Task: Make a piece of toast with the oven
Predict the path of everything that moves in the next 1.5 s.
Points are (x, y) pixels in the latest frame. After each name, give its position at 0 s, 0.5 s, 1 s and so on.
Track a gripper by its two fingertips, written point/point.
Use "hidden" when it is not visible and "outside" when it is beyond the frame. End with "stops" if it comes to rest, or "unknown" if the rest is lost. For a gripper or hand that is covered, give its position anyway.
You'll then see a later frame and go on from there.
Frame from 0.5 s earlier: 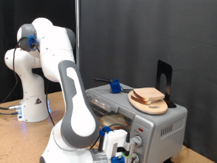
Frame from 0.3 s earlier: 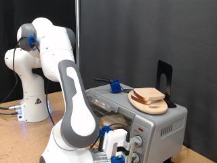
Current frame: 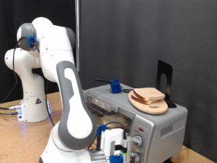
gripper: (133, 161)/(134, 158) (134, 160)/(133, 157) (134, 160)/(133, 157) outside/(131, 150)

